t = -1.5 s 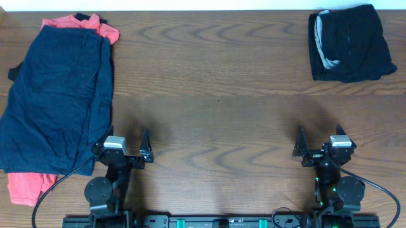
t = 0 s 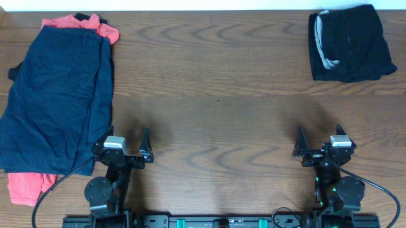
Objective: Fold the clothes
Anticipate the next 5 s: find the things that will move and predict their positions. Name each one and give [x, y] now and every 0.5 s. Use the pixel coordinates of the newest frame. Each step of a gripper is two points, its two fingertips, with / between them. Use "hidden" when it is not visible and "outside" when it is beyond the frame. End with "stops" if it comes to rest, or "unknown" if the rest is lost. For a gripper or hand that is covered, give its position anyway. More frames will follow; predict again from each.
robot's left gripper: [113, 126]/[146, 129] [113, 126]/[146, 129] [113, 126]/[146, 129] [113, 126]/[146, 129] [113, 126]/[146, 129] [113, 126]/[146, 129] [113, 126]/[146, 128] [108, 121]/[141, 121] [97, 87]/[132, 83] [85, 58]/[121, 53] [73, 68]/[103, 64]
robot's right gripper: [301, 126]/[336, 126] [301, 126]/[336, 126] [301, 126]/[336, 126] [301, 126]/[336, 126] [301, 126]/[336, 126] [301, 126]/[336, 126] [301, 126]/[336, 126] [308, 115]/[346, 115] [310, 67]/[347, 67] [291, 53]/[321, 54] [287, 66]/[313, 68]

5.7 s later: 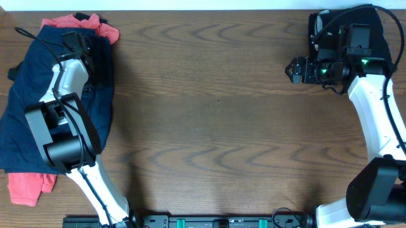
navy blue shorts: [60, 104] [75, 94] [103, 86] [171, 91] [193, 97] [195, 103] stops
robot's left gripper: [80, 86]/[94, 84] [79, 77]/[79, 76] [115, 47]/[116, 47] [204, 52]/[205, 52] [226, 63]/[229, 64] [211, 84]/[230, 87] [190, 109]/[211, 118] [173, 131]/[192, 137] [147, 144]/[167, 142] [130, 159]/[149, 153] [132, 157]/[150, 150]
robot's right gripper: [287, 70]/[313, 71] [287, 68]/[313, 69] [284, 71]/[307, 72] [305, 70]/[333, 73] [307, 77]/[336, 80] [283, 81]/[311, 81] [258, 94]/[284, 94] [260, 109]/[282, 110] [256, 113]/[271, 113] [259, 112]/[277, 112] [255, 111]/[269, 110]

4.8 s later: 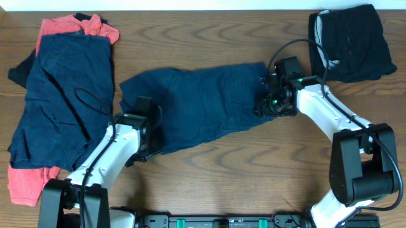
navy blue shorts: [196, 105] [196, 105] [196, 105] [197, 106] [202, 106] [202, 106] [202, 106] [204, 107] [212, 115] [217, 129] [221, 127]
robot's left gripper: [132, 158]/[150, 151] [133, 152]/[147, 147] [141, 148]/[141, 148] [137, 136]/[138, 135] [126, 147]/[138, 143] [133, 149]/[150, 142] [137, 152]/[146, 148] [141, 150]/[142, 149] [124, 108]/[125, 108] [110, 113]/[111, 113] [121, 83]/[122, 82]
robot's right gripper: [255, 111]/[272, 110] [258, 110]/[268, 110] [261, 110]/[264, 109] [265, 105]/[265, 105] [269, 97]/[269, 97] [269, 97]/[269, 97] [269, 96]/[269, 96] [270, 96]/[270, 96] [295, 94]/[295, 94] [310, 112]/[310, 112] [297, 73]/[297, 73]

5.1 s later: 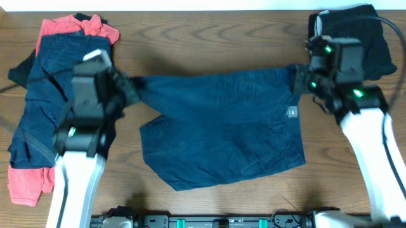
navy blue shorts: [222, 127] [223, 102] [223, 96] stops
robot's left gripper: [124, 76]/[124, 76] [132, 32]/[145, 26] [118, 38]/[145, 26] [126, 106]/[157, 96] [145, 153]/[168, 145] [153, 149]/[166, 144] [155, 146]/[161, 143] [157, 146]/[159, 146] [156, 114]/[157, 114] [145, 138]/[164, 133] [158, 132]/[169, 130]
robot's right gripper: [295, 69]/[295, 69] [280, 31]/[280, 31] [267, 22]/[295, 22] [274, 68]/[306, 68] [278, 95]/[309, 96] stops

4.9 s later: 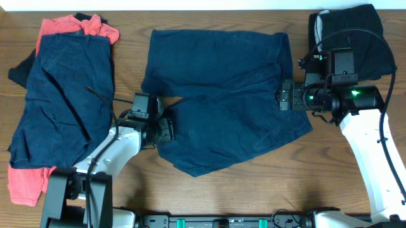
navy blue shorts: [223, 96] [223, 93] [221, 88] [219, 87] [219, 87] [219, 87] [219, 87] [219, 87] [219, 88] [218, 89] [215, 91]
robot's left gripper: [155, 135]/[172, 132] [162, 113]/[163, 113] [151, 92]/[172, 88] [136, 135]/[166, 127] [145, 153]/[165, 144] [141, 145]/[151, 139] [146, 136]/[156, 131] [154, 140]/[164, 136] [168, 140]/[169, 140] [153, 149]/[153, 149] [143, 152]/[144, 152]
robot's right gripper: [277, 95]/[308, 95] [277, 94]/[308, 95] [277, 94]/[308, 95] [277, 95]/[308, 96] [277, 95]/[308, 96] [277, 96]/[308, 96] [277, 95]/[308, 96] [277, 94]/[308, 94] [277, 93]/[306, 94] [279, 104]/[306, 106] [279, 133]/[300, 139]

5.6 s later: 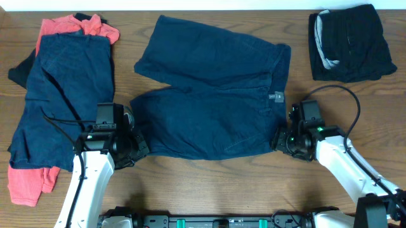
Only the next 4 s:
navy blue shorts: [211, 92] [211, 95] [214, 102] [214, 104] [211, 102] [215, 100] [219, 98] stops
robot's left gripper: [143, 150]/[144, 150] [140, 152]/[141, 151] [130, 140]/[131, 140] [118, 139]/[119, 139] [126, 76]/[127, 76] [143, 59]/[144, 59] [130, 64]/[155, 54] [128, 83]/[156, 76] [124, 100]/[149, 95]
robot's right gripper: [272, 143]/[289, 149] [280, 145]/[280, 145] [298, 144]/[298, 144] [309, 134]/[309, 134] [304, 99]/[304, 99] [298, 91]/[298, 91] [292, 82]/[318, 92] [289, 85]/[317, 94] [276, 99]/[304, 103]

